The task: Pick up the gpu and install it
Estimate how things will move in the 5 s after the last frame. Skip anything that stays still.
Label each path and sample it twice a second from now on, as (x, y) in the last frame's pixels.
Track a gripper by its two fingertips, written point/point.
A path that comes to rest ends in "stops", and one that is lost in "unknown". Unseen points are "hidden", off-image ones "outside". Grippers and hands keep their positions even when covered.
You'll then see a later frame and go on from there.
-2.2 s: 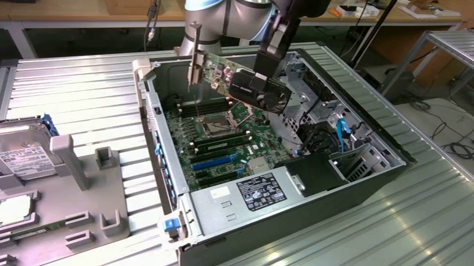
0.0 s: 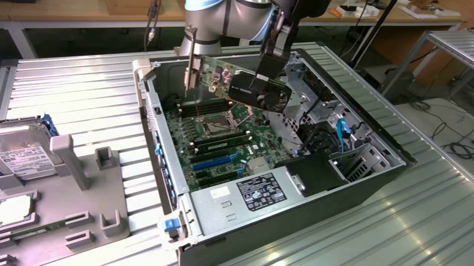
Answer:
graphics card: (238, 82) (237, 83) (236, 83) (236, 84) (236, 85) (235, 86) (234, 87) (234, 88) stops

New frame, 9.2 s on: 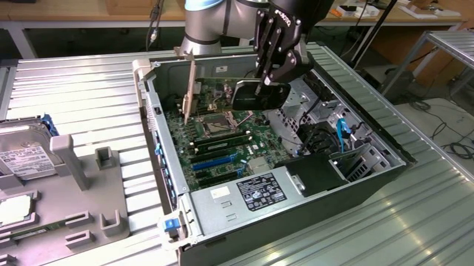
graphics card: (236, 94) (236, 95) (237, 96) (237, 97) (238, 99) (238, 101) (237, 102) (237, 104) stops
gripper: (258, 84)/(261, 91) (258, 85)/(261, 92) (258, 86)/(262, 94) (259, 88)/(262, 95) (259, 89)/(262, 97) (259, 92)/(262, 99) (258, 93)/(262, 100) stops

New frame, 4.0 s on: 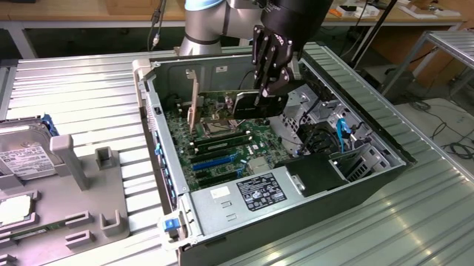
graphics card: (236, 105) (236, 105) (235, 106) (234, 106) (233, 106) (233, 107) (232, 108) (231, 109) (230, 110) (229, 112) (229, 114)
gripper: (257, 94)/(260, 102) (257, 94)/(260, 102) (256, 94)/(259, 102) (254, 95)/(258, 102) (253, 95)/(256, 102) (252, 96)/(255, 103) (252, 96)/(255, 103) (251, 98)/(255, 105) (250, 100)/(253, 107) stops

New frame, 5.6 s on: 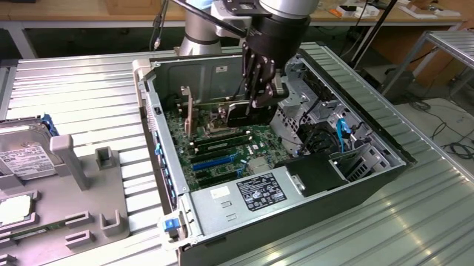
graphics card: (229, 116) (229, 117) (228, 118) (228, 119) (228, 120) (228, 120) (228, 120) (228, 121) (227, 124) (227, 128) (226, 132)
gripper: (248, 105)/(251, 112) (248, 106)/(251, 113) (248, 107)/(251, 114) (248, 107)/(251, 114) (248, 107)/(251, 114) (247, 108)/(250, 115) (247, 108)/(250, 115) (247, 108)/(250, 115) (246, 111)/(249, 118) (244, 116)/(247, 122) (244, 122)/(247, 129)

